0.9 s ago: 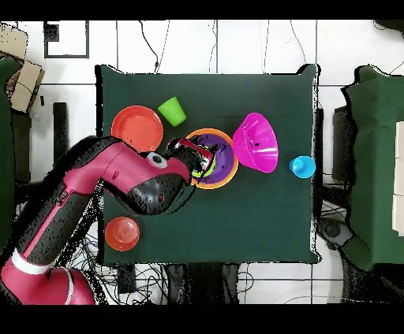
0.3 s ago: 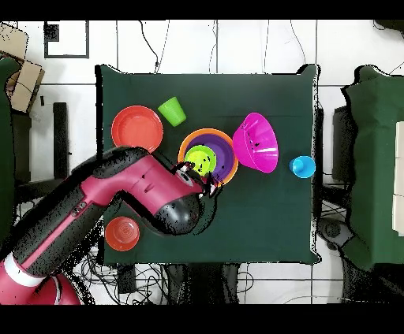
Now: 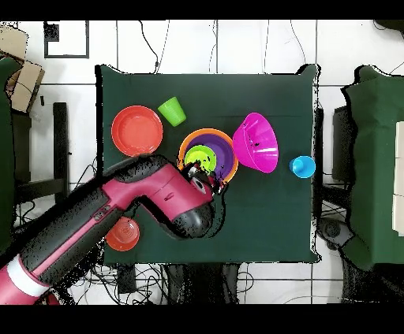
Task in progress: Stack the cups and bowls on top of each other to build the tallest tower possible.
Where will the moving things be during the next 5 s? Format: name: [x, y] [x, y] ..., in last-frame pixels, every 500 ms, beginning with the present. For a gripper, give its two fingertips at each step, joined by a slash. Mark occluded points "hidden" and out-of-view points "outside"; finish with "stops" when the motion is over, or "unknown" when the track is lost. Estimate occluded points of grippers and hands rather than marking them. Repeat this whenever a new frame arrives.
gripper: [205, 161]/[215, 170] [210, 152]/[219, 161] [203, 148]/[213, 157] [195, 150]/[205, 158] [187, 155]/[198, 162] [181, 162]/[192, 168] [178, 161]/[189, 166] [189, 155]/[200, 160] [197, 152]/[207, 158] [195, 152]/[206, 157] [183, 154]/[194, 160]

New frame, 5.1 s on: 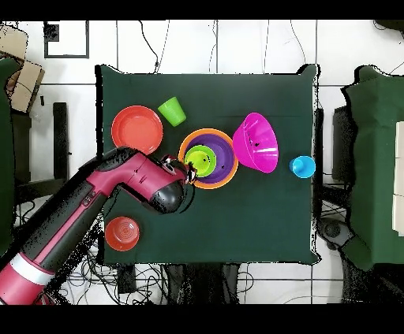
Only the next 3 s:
yellow cup: [198, 162] [195, 163] [230, 156] hidden hidden hidden hidden
small green bowl: [200, 161] [200, 161] [235, 156] hidden [240, 155] [256, 163] [263, 156]
purple bowl: [208, 158] [208, 158] [240, 158] [245, 151] [247, 155] [260, 154] [263, 150]
orange bowl: [208, 158] [208, 158] [243, 158] [247, 151] [247, 155] [260, 154] [264, 150]
pink bowl: [256, 142] [256, 142] [275, 130] [277, 120] [277, 120] [287, 112] [285, 107]
wide red bowl: [137, 131] [137, 131] [137, 131] [137, 131] [137, 131] [129, 129] [128, 128]
gripper: [180, 154]/[190, 160] [176, 158]/[187, 164] [223, 144]/[225, 154] [212, 138]/[214, 149] [174, 138]/[177, 149] [158, 138]/[161, 150] [154, 132]/[156, 144]

